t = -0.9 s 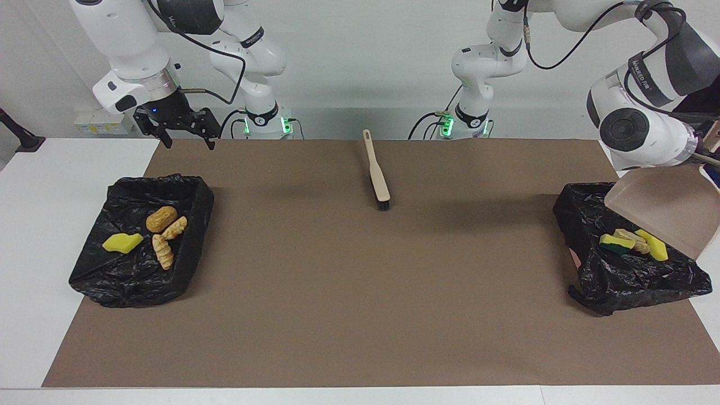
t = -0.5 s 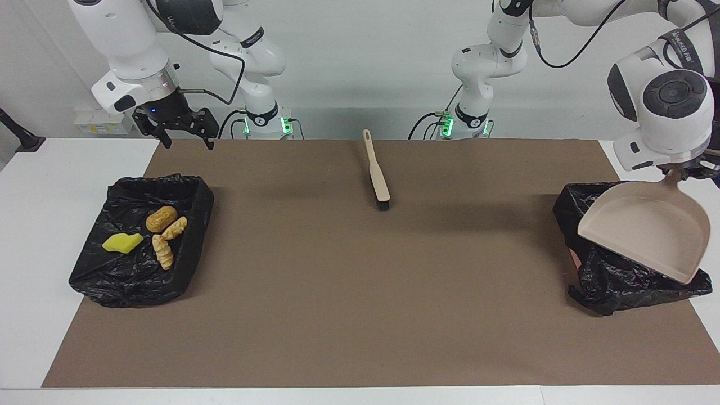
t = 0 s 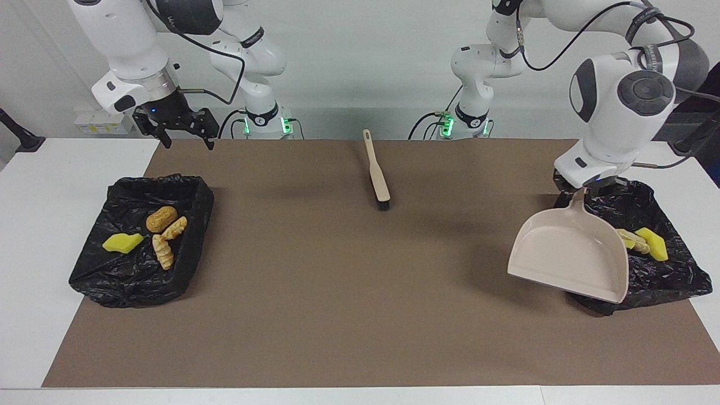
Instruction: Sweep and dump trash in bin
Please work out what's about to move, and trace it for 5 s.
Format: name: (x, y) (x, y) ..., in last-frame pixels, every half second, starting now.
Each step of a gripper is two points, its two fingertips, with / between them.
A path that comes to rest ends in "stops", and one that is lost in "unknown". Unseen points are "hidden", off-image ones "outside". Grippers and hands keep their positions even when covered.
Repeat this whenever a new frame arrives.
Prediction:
beige plastic dustpan: (570, 252) (477, 266) (399, 269) (383, 270) stops
robot's left gripper: (567, 198)/(581, 200) (459, 215)/(472, 215) (386, 225)/(397, 225) (376, 229)/(386, 230) (372, 232)/(386, 232) (398, 229)/(430, 228) (472, 209)/(507, 209) (527, 194)/(563, 195) (549, 167)/(588, 166) (550, 143)/(591, 143) (547, 138)/(586, 139)

